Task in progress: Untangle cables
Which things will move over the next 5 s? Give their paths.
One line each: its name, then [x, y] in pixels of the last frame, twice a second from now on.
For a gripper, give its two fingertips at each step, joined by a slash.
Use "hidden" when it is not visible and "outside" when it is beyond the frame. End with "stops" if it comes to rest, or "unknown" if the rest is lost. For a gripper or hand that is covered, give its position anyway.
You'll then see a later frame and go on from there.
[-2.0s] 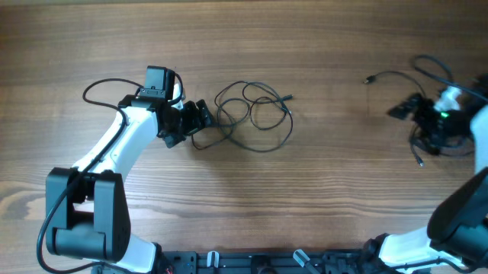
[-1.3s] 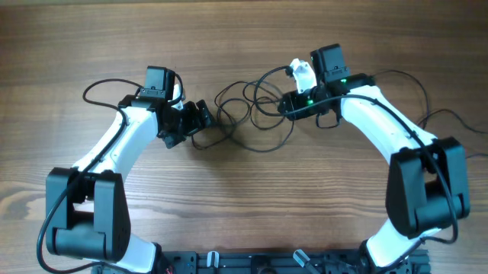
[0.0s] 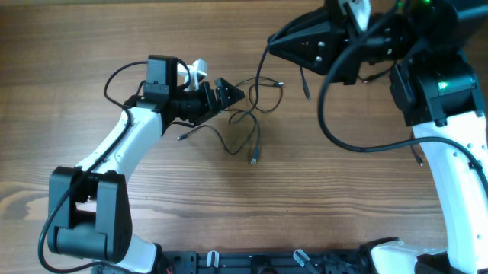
black cable with large USB plug: [267, 90] [267, 92] [268, 95] [266, 107] [272, 151] [269, 170] [265, 170] [264, 169] [242, 107] [408, 85] [412, 111]
thin black cable: [238, 113] [241, 112] [244, 111] [238, 107] [238, 107] [238, 107] [238, 107] [238, 107] [234, 107] [231, 104] [231, 104]
robot's left gripper: [223, 108]/[243, 96] [222, 123]/[248, 111] [239, 121]/[256, 104] [186, 107]/[187, 107] [199, 123]/[201, 121] [152, 143]/[155, 139] [147, 147]/[149, 144] [147, 148]/[149, 144] [147, 147]/[150, 144] [148, 148]/[150, 144] [160, 145]/[172, 136]
robot's right gripper: [270, 48]/[269, 44] [274, 49]/[273, 47] [274, 49]/[273, 48] [265, 54]/[265, 54] [280, 123]/[281, 124] [233, 168]/[242, 166] [220, 161]/[236, 159] [230, 160]/[230, 160] [214, 94]/[214, 94] [397, 58]/[398, 58] [397, 62]/[431, 82]

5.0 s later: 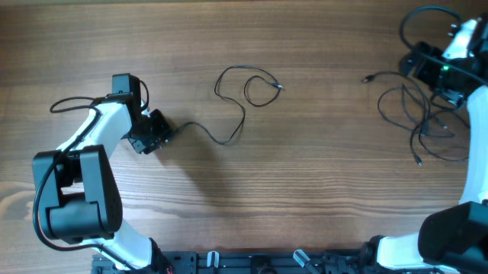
thin black cable: [231, 104] [231, 104] [231, 104] [228, 106] [280, 52] [329, 56] [373, 79] [402, 95] [410, 100] stops
robot's left gripper: [160, 145]/[172, 136] [130, 133]/[161, 113] [126, 138]/[155, 116] [126, 140]/[156, 118] [126, 141]/[156, 118] [126, 141]/[156, 118] [130, 134]/[159, 111] [129, 158]/[165, 141] [121, 159]/[161, 148] [123, 177]/[163, 166] [124, 179]/[163, 167]
robot's right gripper: [397, 62]/[431, 82] [256, 94]/[282, 92] [217, 102]/[233, 97] [228, 107]/[238, 104] [264, 39]/[265, 39] [445, 16]/[445, 16] [419, 34]/[452, 52] [320, 83]/[356, 85] [349, 123]/[393, 122] [352, 147]/[395, 147] [366, 134]/[417, 127]

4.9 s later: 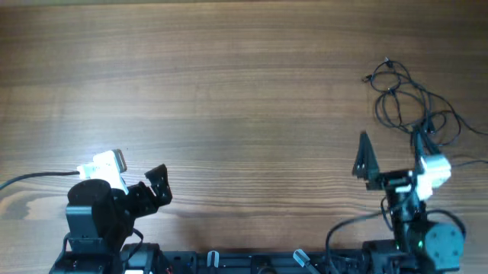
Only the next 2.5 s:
robot's left gripper: [123, 178]/[163, 167] [124, 179]/[163, 167] [124, 179]/[163, 167] [128, 145]/[166, 139] [144, 143]/[184, 151] [144, 142]/[184, 151]
robot's right gripper: [364, 130]/[413, 124] [338, 145]/[381, 135] stops

